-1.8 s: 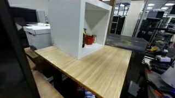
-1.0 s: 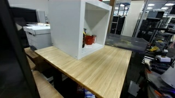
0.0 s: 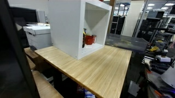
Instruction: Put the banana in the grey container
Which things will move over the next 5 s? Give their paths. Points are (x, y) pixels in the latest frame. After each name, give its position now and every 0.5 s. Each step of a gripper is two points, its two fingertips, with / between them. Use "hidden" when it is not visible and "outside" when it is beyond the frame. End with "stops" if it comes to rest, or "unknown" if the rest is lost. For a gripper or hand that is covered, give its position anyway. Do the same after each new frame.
yellow banana: hidden hidden (129, 2) (133, 10) (129, 15) (125, 21) (121, 26) (119, 31) (118, 34) (116, 42) (116, 42)
gripper: outside outside outside (128, 7)/(126, 7) (124, 13)/(122, 13) (120, 17)/(118, 17) (118, 24)/(116, 24) (117, 29)/(115, 29) (117, 31)/(115, 31) (119, 27)/(113, 27) (122, 21)/(116, 21)

